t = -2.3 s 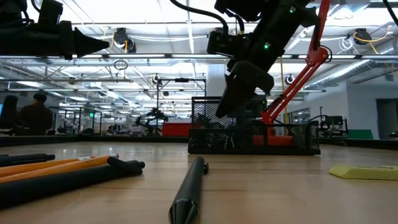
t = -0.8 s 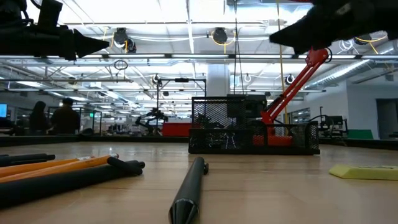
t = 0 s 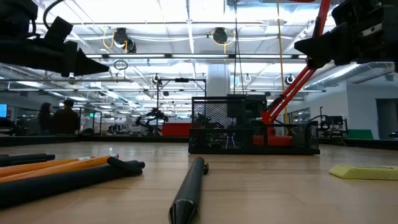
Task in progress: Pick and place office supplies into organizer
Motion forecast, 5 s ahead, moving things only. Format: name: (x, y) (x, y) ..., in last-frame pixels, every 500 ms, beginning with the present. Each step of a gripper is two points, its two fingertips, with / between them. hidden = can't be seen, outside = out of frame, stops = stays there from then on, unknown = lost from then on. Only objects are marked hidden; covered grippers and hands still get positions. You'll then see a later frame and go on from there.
robot's left gripper: (110, 70)/(111, 70) (112, 67)/(111, 66) (160, 11)/(160, 9) (262, 10)/(263, 7) (293, 67)/(302, 58) (353, 96)/(384, 73) (366, 107)/outside (356, 154)/outside (315, 175)/(346, 191) (332, 181)/(349, 195) (351, 182)/(361, 191)
robot's right gripper: (296, 43)/(296, 43) (298, 42)/(298, 42) (298, 36)/(298, 36) (295, 37)/(295, 37) (293, 40)/(293, 40) (292, 45)/(292, 45) (292, 46)/(292, 46) (290, 51)/(290, 51) stops

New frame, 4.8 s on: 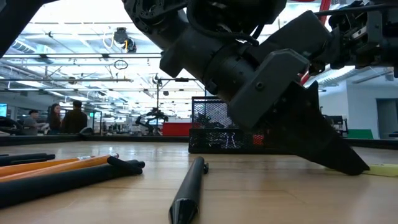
yellow eraser: (366, 170) (368, 169) (372, 131) (298, 82) (246, 70) (223, 86) (222, 112) (221, 129) (223, 135) (225, 139) (225, 139)
robot's left gripper: (346, 181)/(359, 194) (359, 176)/(366, 181) (366, 137)/(373, 140) (292, 78)/(294, 79) (244, 69)/(245, 69) (223, 86)/(224, 86) (218, 116)/(219, 118) (220, 126)/(222, 127) (224, 122)/(227, 125) (226, 46)/(227, 41) outside
robot's right gripper: (291, 50)/(291, 50) (292, 51)/(291, 51) (292, 52)/(291, 53) (292, 55)/(292, 55) (292, 57)/(292, 57) (292, 57)/(292, 57) (292, 57)/(292, 58) (292, 57)/(292, 58) (292, 58)/(292, 58) (292, 60)/(292, 60) (292, 64)/(292, 64)

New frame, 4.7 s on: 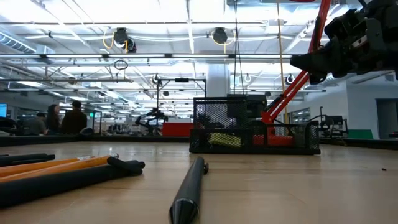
robot's left gripper: outside (85, 9)/(83, 8) (114, 72)/(114, 71) (89, 52)/(89, 52) (29, 99)/(29, 99) (82, 116)/(86, 112) (79, 147)/(84, 147) (70, 162)/(75, 165) (63, 159)/(66, 163) (65, 145)/(67, 148) (72, 142)/(77, 146)

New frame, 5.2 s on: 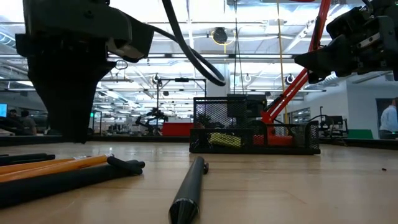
orange pencil: (53, 170) (51, 168) (49, 165) (50, 165) (52, 164) (64, 163) (85, 165) (99, 168) (99, 169) (97, 168) (92, 165)
orange pencil: (41, 166) (40, 165) (39, 164) (39, 164) (37, 163) (34, 160) stops
robot's left gripper: (75, 144)/(82, 148) (71, 167)/(76, 176) (74, 175)/(78, 185) (101, 172)/(107, 180) (116, 171)/(118, 175) (125, 175)/(125, 175) (169, 158)/(170, 159) (200, 122)/(200, 122) (184, 116)/(185, 114) (180, 145)/(187, 145) (154, 187)/(157, 198)

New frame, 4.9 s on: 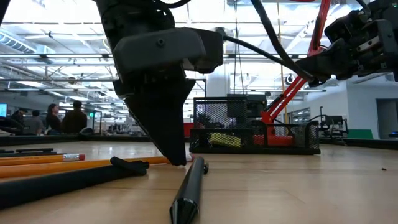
orange pencil: (91, 166) (96, 162) (111, 157) (170, 144) (186, 148) (148, 172) (148, 172) (128, 170) (120, 170) stops
black pen: (190, 190) (190, 190) (190, 190) (190, 190) (181, 190) (164, 190) stops
black pen with white logo: (68, 182) (68, 182) (68, 182) (68, 182) (65, 180) (58, 177) stops
robot's left gripper: (162, 185)/(166, 195) (154, 187)/(155, 195) (154, 192)/(154, 193) (200, 133)/(200, 133) (249, 31)/(249, 31) (237, 50)/(237, 50) (191, 143)/(193, 139) (177, 167)/(177, 166) (182, 147)/(182, 146) (166, 116)/(159, 118) (174, 134)/(162, 138)

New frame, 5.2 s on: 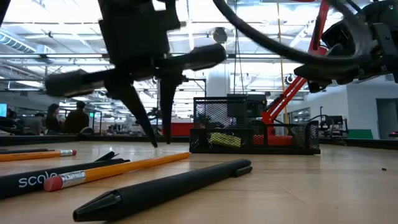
orange pencil: (118, 170) (118, 170) (118, 170) (119, 170) (121, 170) (175, 172) (209, 167) (202, 161) (156, 162) (101, 164) (76, 165)
black pen: (164, 190) (164, 190) (164, 190) (164, 190) (164, 190) (206, 189) (295, 178) (317, 166) stops
robot's left gripper: (170, 144)/(159, 147) (184, 148)/(150, 157) (188, 150)/(154, 159) (181, 162)/(157, 167) (177, 170)/(162, 174) (178, 171)/(176, 171) (163, 174)/(162, 174) (152, 177)/(152, 177) (113, 185)/(113, 186) (57, 199)/(57, 199) outside
robot's right gripper: (296, 73)/(296, 73) (294, 74)/(294, 74) (295, 83)/(295, 83) (295, 85)/(295, 85) (295, 85)/(295, 85) (295, 85)/(295, 85) (295, 85)/(295, 85) (295, 85)/(295, 85) (295, 85)/(295, 85) (294, 79)/(294, 79) (294, 80)/(294, 80)

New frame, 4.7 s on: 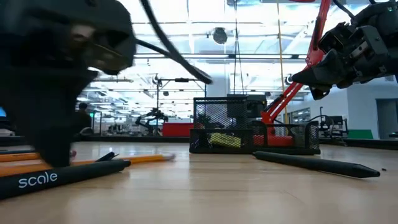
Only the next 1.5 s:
orange pencil: (80, 165) (73, 165) (66, 165) (62, 166)
robot's left gripper: outside outside (57, 115)/(63, 109) (122, 124)/(131, 121)

